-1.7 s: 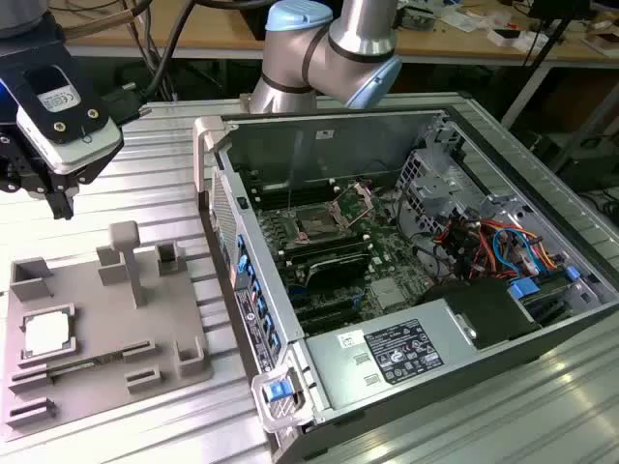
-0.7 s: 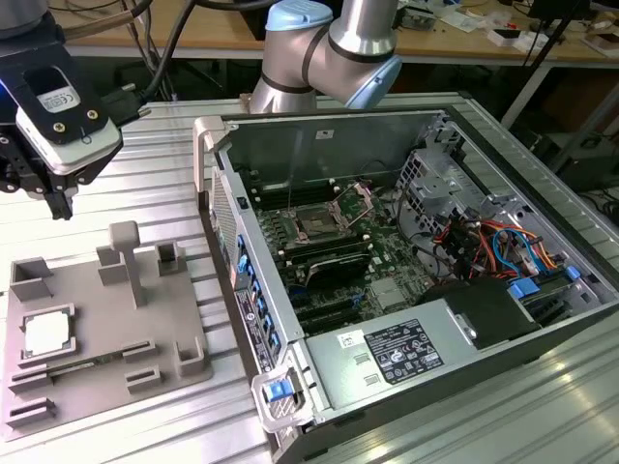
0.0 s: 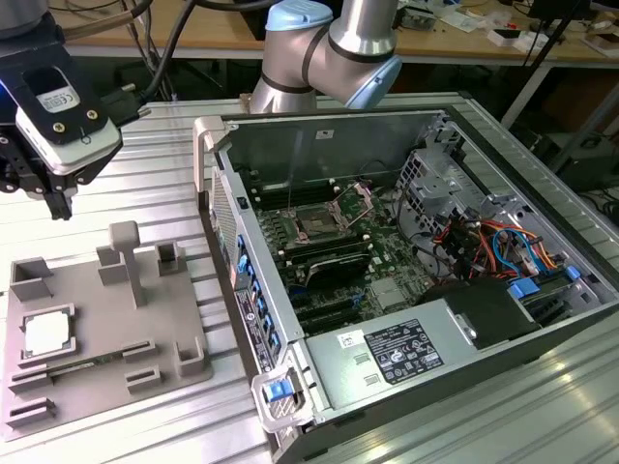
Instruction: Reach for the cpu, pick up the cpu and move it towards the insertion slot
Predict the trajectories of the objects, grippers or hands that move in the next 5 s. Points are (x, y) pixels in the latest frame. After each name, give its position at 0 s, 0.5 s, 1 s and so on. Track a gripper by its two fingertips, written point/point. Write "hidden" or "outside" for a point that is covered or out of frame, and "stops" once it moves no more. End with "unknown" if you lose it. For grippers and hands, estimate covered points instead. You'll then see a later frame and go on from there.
gripper: (66, 213)/(65, 213) (65, 214)/(64, 214) (61, 214)/(61, 214) (59, 215)/(58, 215) (58, 216)/(57, 216) (57, 216)/(56, 216) (56, 217)/(56, 217) (55, 217)/(55, 217) stops

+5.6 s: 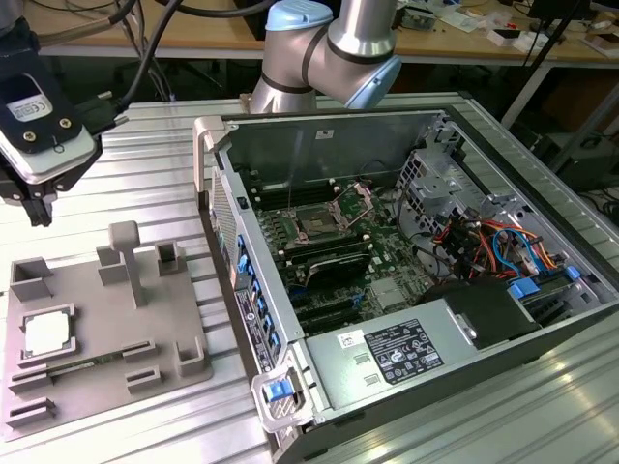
gripper: (46, 220)/(46, 220) (37, 222)/(36, 222) (28, 224)/(27, 224) (25, 225)/(24, 225) (25, 225)/(24, 225) (34, 224)/(16, 227) (39, 223)/(11, 227) (44, 222)/(6, 228) stops

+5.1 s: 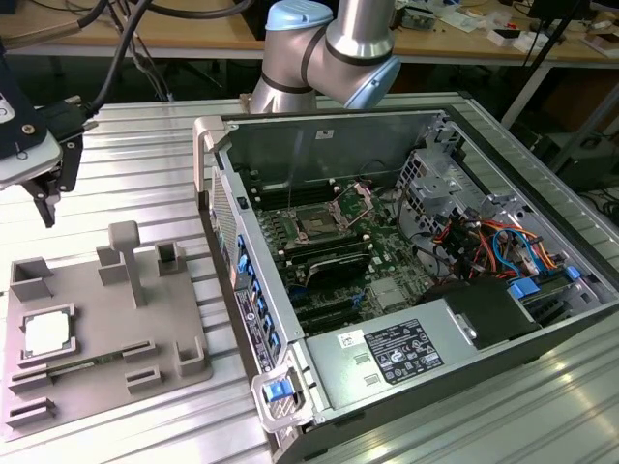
gripper: (48, 221)/outside (43, 227)/outside (45, 234)/outside (49, 241)/outside (52, 247)/(1, 256) (56, 254)/(6, 263) (59, 261)/(11, 270) (61, 263)/(13, 272) stops

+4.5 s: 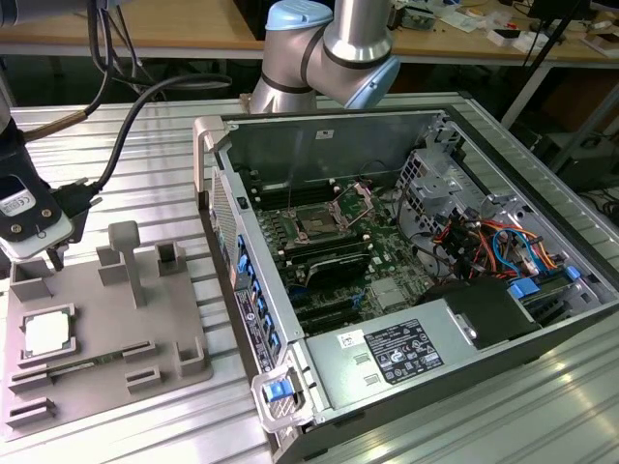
gripper: (61, 264)/(13, 273) (61, 267)/(14, 276) (62, 275)/(15, 285) (61, 286)/(14, 296) (63, 290)/(6, 304) (65, 290)/(4, 304) (65, 290)/(4, 304) (65, 291)/(4, 305) (65, 292)/(5, 306) (67, 296)/(8, 310) (69, 300)/(10, 314)

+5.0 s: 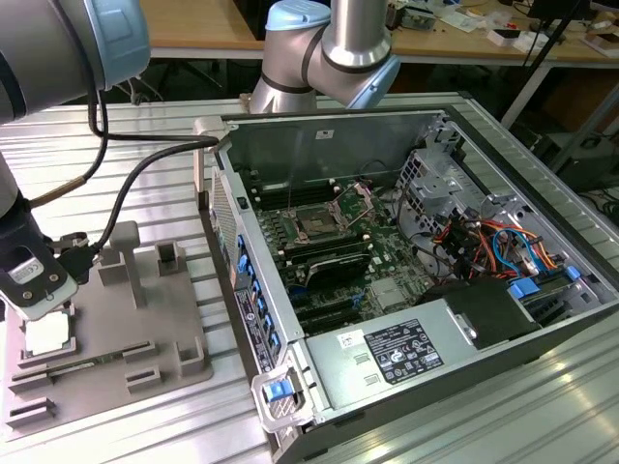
gripper: (69, 300)/(10, 314) (71, 303)/(13, 318) (73, 307)/(16, 321) (75, 312)/(19, 326) (76, 317)/(20, 332) (78, 321)/(23, 335) (79, 323)/(25, 337) stops

